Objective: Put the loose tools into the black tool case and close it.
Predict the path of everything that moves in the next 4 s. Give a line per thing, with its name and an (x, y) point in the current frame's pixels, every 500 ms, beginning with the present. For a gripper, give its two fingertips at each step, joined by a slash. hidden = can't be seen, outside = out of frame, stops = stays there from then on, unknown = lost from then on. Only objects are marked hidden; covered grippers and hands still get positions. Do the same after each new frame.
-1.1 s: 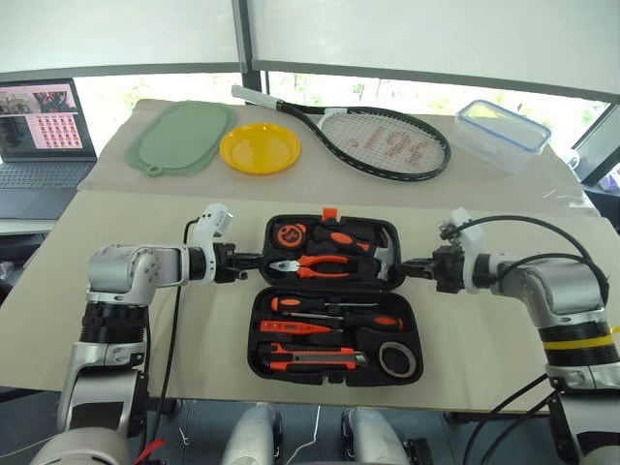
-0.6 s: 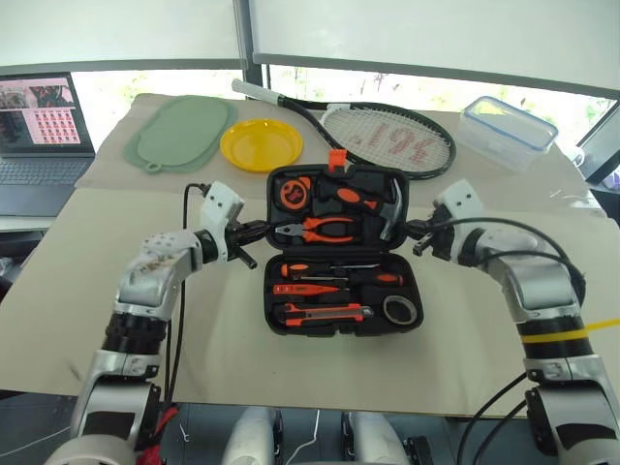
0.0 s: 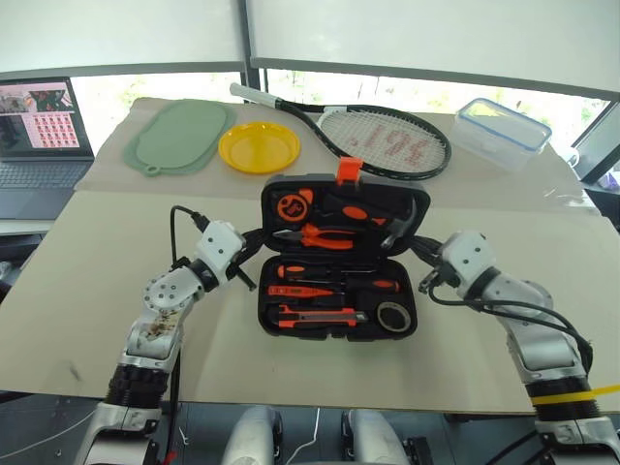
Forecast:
black tool case: (341, 258) (340, 281) (338, 301) (336, 300) (335, 293) (335, 293) (335, 292) (325, 288) (325, 288)
left gripper: (270, 231)/(272, 234) (228, 248)/(240, 261) (204, 255)/(222, 273) (271, 246)/(271, 250) (282, 276)/(281, 280) (313, 269)/(312, 272) (331, 284)/(330, 288) (328, 277)/(328, 283) (310, 264)/(314, 281)
right gripper: (407, 238)/(405, 242) (427, 293)/(423, 311) (434, 342)/(429, 370) (388, 342)/(388, 345) (389, 307)/(389, 310) (387, 331)/(387, 334) (369, 323)/(369, 327) (374, 307)/(373, 312) (396, 296)/(391, 310)

